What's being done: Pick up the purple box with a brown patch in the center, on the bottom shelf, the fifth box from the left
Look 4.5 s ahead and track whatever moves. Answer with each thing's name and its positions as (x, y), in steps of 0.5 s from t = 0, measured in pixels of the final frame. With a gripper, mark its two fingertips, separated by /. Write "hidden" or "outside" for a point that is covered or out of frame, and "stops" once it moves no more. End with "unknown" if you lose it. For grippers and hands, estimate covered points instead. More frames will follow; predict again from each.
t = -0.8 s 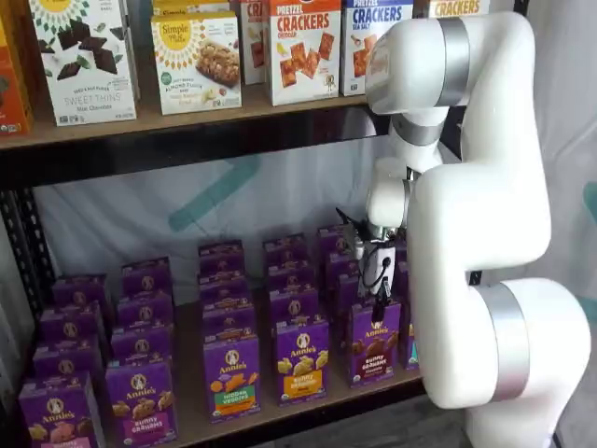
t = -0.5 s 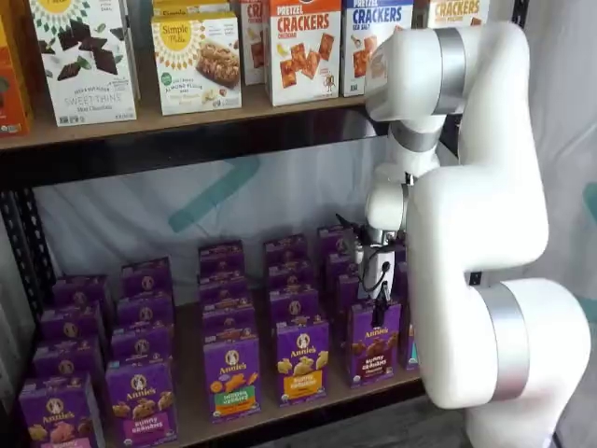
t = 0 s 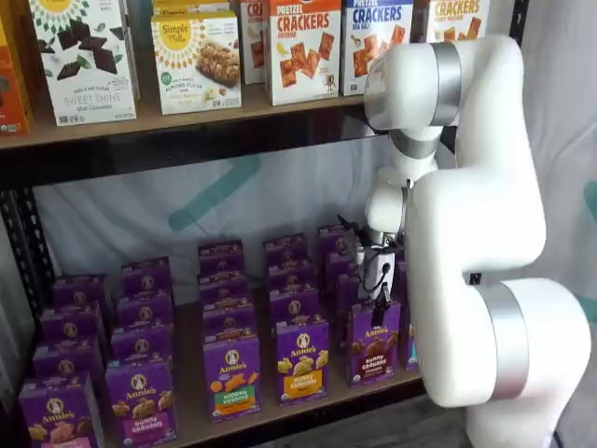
gripper: (377, 327)/(367, 306) (376, 329)/(365, 308) (375, 333)/(364, 312) (374, 338)/(364, 316) (372, 336)/(365, 322) (370, 335)/(366, 324) stops

